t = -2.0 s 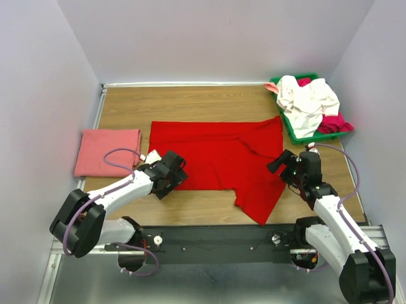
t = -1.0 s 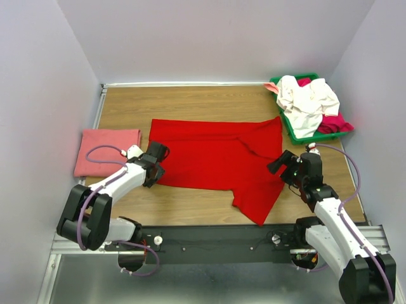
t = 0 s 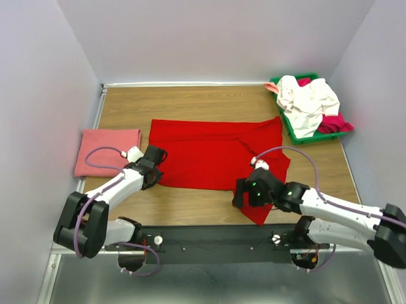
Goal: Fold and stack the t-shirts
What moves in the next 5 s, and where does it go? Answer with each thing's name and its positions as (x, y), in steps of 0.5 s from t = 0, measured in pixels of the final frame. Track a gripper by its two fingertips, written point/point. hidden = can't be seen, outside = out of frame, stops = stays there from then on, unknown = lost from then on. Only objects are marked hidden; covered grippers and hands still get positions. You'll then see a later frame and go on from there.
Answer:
red t-shirt: (224, 160) (224, 160) (224, 159) (224, 158) (221, 155) (218, 149) (219, 145) stops
robot's left gripper: (155, 179)/(155, 179) (154, 179)/(154, 179) (155, 179)/(155, 179) (155, 179)/(155, 179) (158, 169)/(158, 169) (160, 159)/(160, 159) (158, 149)/(158, 149) (159, 141)/(159, 141) (159, 140)/(159, 140) (149, 140)/(166, 130) (150, 140)/(167, 130)
robot's right gripper: (233, 200)/(252, 199) (242, 212)/(260, 210) (249, 210)/(255, 209) (256, 205)/(256, 205) (258, 178)/(258, 178) (260, 155)/(260, 155) (257, 144)/(257, 144) (259, 134)/(259, 134) (256, 131)/(256, 131) (243, 125)/(263, 126) (240, 138)/(260, 140)

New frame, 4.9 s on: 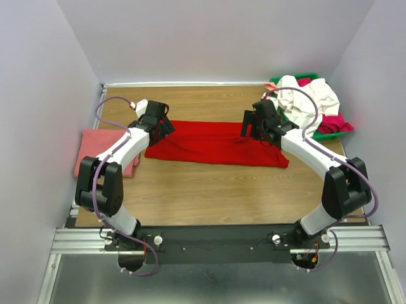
red t-shirt: (218, 143) (218, 143) (218, 143) (218, 143) (217, 145) (220, 152) (220, 154) stops
robot's left gripper: (150, 141)/(167, 131) (153, 142)/(170, 133) (153, 140)/(171, 132) (172, 136)/(189, 130) (179, 152)/(196, 147) (220, 183)/(238, 182) (219, 188)/(238, 188) (193, 208)/(213, 207) (195, 209)/(209, 207) (204, 208)/(207, 208) (202, 211)/(204, 210)
robot's right gripper: (243, 133)/(263, 136) (226, 137)/(244, 140) (222, 127)/(240, 130) (251, 150)/(269, 157) (242, 124)/(260, 130) (216, 108)/(230, 111) (219, 99)/(233, 103) (256, 124)/(274, 133) (253, 170)/(268, 180) (247, 186)/(259, 195) (242, 203)/(254, 210)

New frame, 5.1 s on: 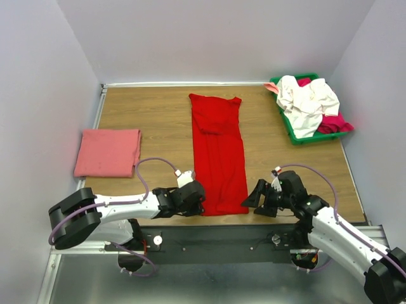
red t-shirt: (219, 156) (220, 157) (220, 158) (220, 159) (219, 150) (219, 141) (218, 137) stops
robot's left gripper: (202, 211)/(204, 211) (203, 211)/(203, 211) (203, 212)/(203, 212) (204, 217)/(204, 217) (213, 198)/(213, 198) (207, 170)/(207, 170) (205, 150)/(205, 150) (201, 143)/(201, 143) (201, 140)/(202, 140) (190, 138)/(209, 135) (174, 168)/(192, 164)
robot's right gripper: (242, 204)/(254, 211) (242, 209)/(246, 212) (249, 214)/(249, 214) (249, 213)/(249, 213) (248, 190)/(248, 190) (244, 165)/(244, 165) (241, 145)/(241, 145) (240, 138)/(240, 138) (240, 137)/(240, 137) (230, 131)/(245, 135) (209, 149)/(224, 150)

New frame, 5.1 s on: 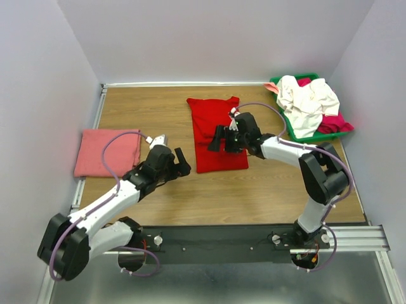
red t-shirt: (218, 135) (218, 135) (218, 135) (218, 135) (218, 135) (218, 136) (217, 140) (216, 150) (214, 158) stops
robot's left gripper: (171, 172)/(190, 167) (171, 173)/(188, 168) (178, 172)/(195, 168) (191, 173)/(200, 172) (199, 170)/(199, 170) (201, 173)/(201, 173) (201, 175)/(201, 175) (199, 188)/(199, 188) (198, 183)/(198, 183) (194, 177)/(194, 177) (194, 167)/(194, 167)
robot's right gripper: (208, 149)/(223, 150) (203, 133)/(218, 133) (219, 124)/(235, 127) (237, 154)/(254, 160) (239, 159)/(255, 165) (241, 163)/(249, 167) (245, 170)/(248, 171) (244, 183)/(244, 183) (246, 182)/(246, 182) (247, 174)/(247, 174) (249, 165)/(249, 165)

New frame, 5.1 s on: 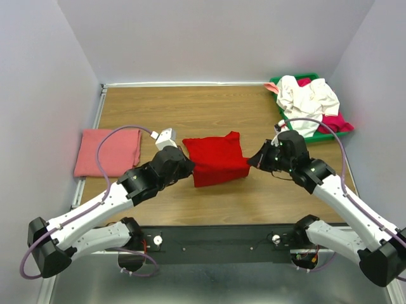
red t-shirt: (216, 160) (216, 157) (214, 154) (214, 153) (215, 151) (215, 151) (217, 149) (213, 159) (217, 183) (219, 182) (222, 183)
robot's left gripper: (194, 163)/(194, 163) (187, 146)/(187, 146) (182, 138)/(182, 138) (183, 134)/(183, 134) (174, 134)/(191, 128) (185, 135)/(203, 131) (189, 139)/(205, 137) (189, 143)/(205, 140) (185, 163)/(202, 161) (183, 176)/(199, 173) (206, 177)/(210, 177)
robot's right gripper: (249, 161)/(249, 161) (241, 141)/(241, 141) (234, 135)/(234, 135) (234, 132)/(234, 132) (225, 128)/(242, 133) (214, 135)/(228, 140) (212, 128)/(225, 134) (217, 145)/(228, 150) (229, 167)/(239, 172) (253, 162)/(261, 167) (251, 167)/(261, 176)

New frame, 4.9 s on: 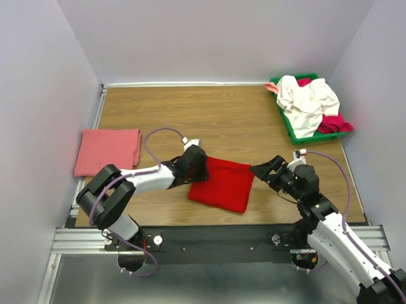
red t-shirt: (221, 184) (225, 182) (182, 148) (153, 139) (132, 137) (122, 137) (117, 139) (114, 141) (111, 146) (102, 153) (101, 153)
robot's left gripper: (200, 176)/(209, 176) (204, 172)/(204, 172) (167, 138)/(167, 138) (145, 125)/(145, 125) (128, 125)/(128, 125) (121, 124)/(121, 124) (114, 128)/(114, 128) (105, 129)/(108, 130) (99, 129)/(108, 132) (89, 123)/(109, 128) (109, 80)/(133, 79)
robot's right gripper: (251, 167)/(261, 175) (254, 166)/(265, 174) (253, 162)/(268, 170) stops

